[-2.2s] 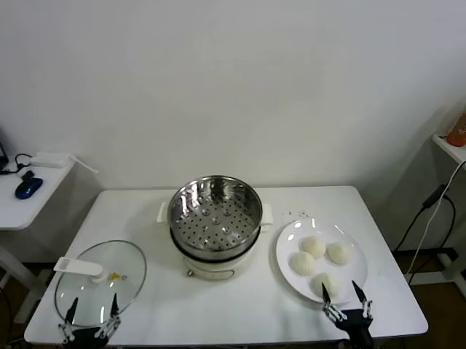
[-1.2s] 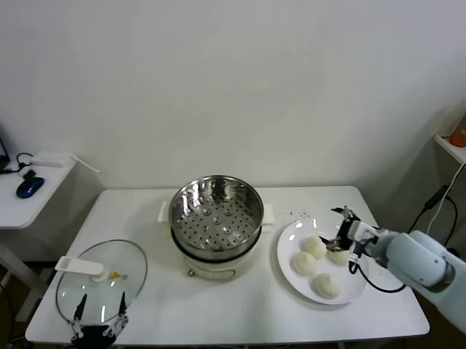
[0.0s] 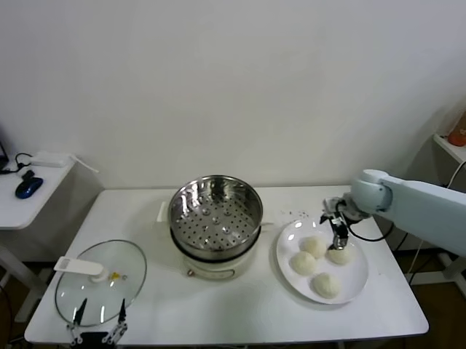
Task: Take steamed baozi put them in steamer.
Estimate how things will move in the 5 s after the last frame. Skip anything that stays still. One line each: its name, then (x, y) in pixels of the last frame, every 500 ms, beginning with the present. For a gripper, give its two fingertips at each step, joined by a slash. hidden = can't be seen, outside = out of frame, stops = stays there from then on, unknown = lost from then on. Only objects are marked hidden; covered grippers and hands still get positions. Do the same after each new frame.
white baozi: (314, 247) (314, 247) (314, 247) (315, 245) (304, 219) (272, 193) (236, 189) (223, 195) (220, 197) (217, 200) (216, 202)
robot's right gripper: (322, 222)/(330, 247) (319, 229)/(325, 254) (315, 232)/(318, 256) (318, 235)/(319, 253) (307, 209)/(311, 227) (264, 177)/(274, 196) (225, 181)/(241, 196) (213, 186)/(231, 198) (208, 188)/(227, 200) (208, 185)/(230, 199) (235, 171)/(251, 193)

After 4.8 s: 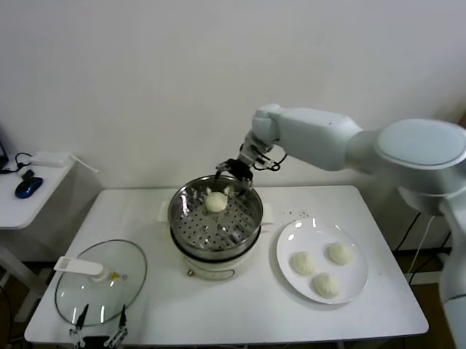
white baozi: (303, 263) (303, 263) (303, 263) (302, 263) (302, 264) (301, 264) (301, 251) (287, 219) (245, 188) (208, 197) (197, 209)
robot's left gripper: (88, 301)/(124, 300) (90, 301)/(126, 301) (90, 305)/(126, 304) (90, 307)/(126, 307) (89, 309)/(125, 308) (89, 309)/(125, 308) (88, 308)/(123, 307) (93, 305)/(128, 305) (93, 303)/(129, 304) (94, 306)/(129, 307) (95, 306)/(130, 308)
robot's right gripper: (218, 177)/(239, 194) (271, 186)/(280, 211) (301, 221)/(307, 247) (309, 243)/(315, 269) (307, 248)/(313, 274) (305, 248)/(309, 272) (303, 244)/(306, 265) (294, 205)/(297, 226) (247, 177)/(250, 199) (210, 186)/(212, 207) (199, 197)/(200, 216)

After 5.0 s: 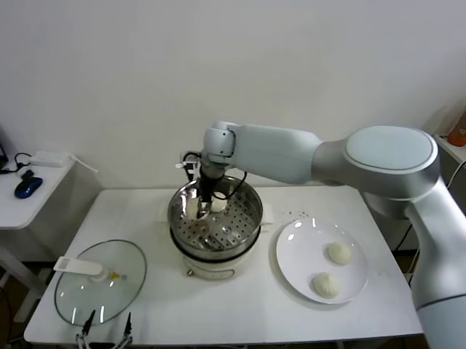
white baozi: (326, 285) (326, 285) (326, 285) (326, 285) (326, 285) (326, 285) (326, 285) (326, 285) (327, 276) (313, 248) (298, 223)
robot's right gripper: (199, 197)/(200, 216) (196, 199)/(198, 221) (204, 192)/(206, 216) (266, 195)/(274, 219) (314, 237)/(327, 262) (323, 262)/(335, 289) (320, 263)/(331, 290) (323, 268)/(332, 291) (325, 265)/(333, 284) (314, 233)/(324, 251) (271, 204)/(288, 220)

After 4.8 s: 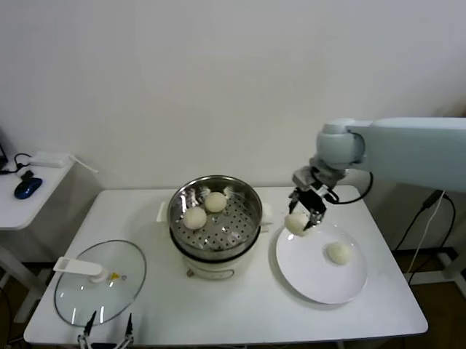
white baozi: (298, 223) hidden hidden hidden hidden (212, 236) stops
white baozi: (339, 253) (339, 253) (339, 253) (339, 253) (339, 253) (339, 253) (339, 253) (339, 253) (339, 253) (338, 237) (307, 199)
robot's right gripper: (292, 211)/(306, 229) (240, 206)/(262, 217) (212, 217)/(234, 221) (197, 224)/(224, 227) (234, 205)/(262, 215) (305, 206)/(322, 230) (331, 221)/(343, 245) (338, 234)/(348, 258) (340, 241)/(348, 260) (338, 227)/(346, 246) (312, 189)/(317, 209)

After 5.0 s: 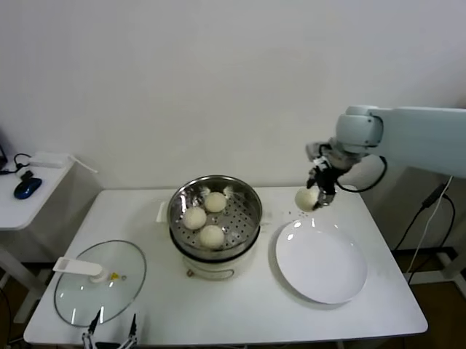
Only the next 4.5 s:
white baozi: (307, 199) (267, 200) (239, 207) (235, 214) stops
robot's left gripper: (101, 306)/(135, 309) (97, 309)/(131, 312) (95, 312)/(129, 316) (94, 314)/(128, 317) (100, 312)/(133, 315) (108, 305)/(141, 309) (110, 300)/(145, 304) (106, 297)/(141, 300) (104, 295)/(139, 297) (102, 295)/(137, 297)
robot's right gripper: (312, 189)/(317, 209) (265, 179)/(268, 200) (242, 195)/(245, 213) (237, 198)/(240, 219) (255, 173)/(254, 197) (265, 149)/(250, 173) (295, 149)/(266, 161) (334, 262)/(305, 264) (344, 290)/(312, 290) (343, 296)/(311, 297)

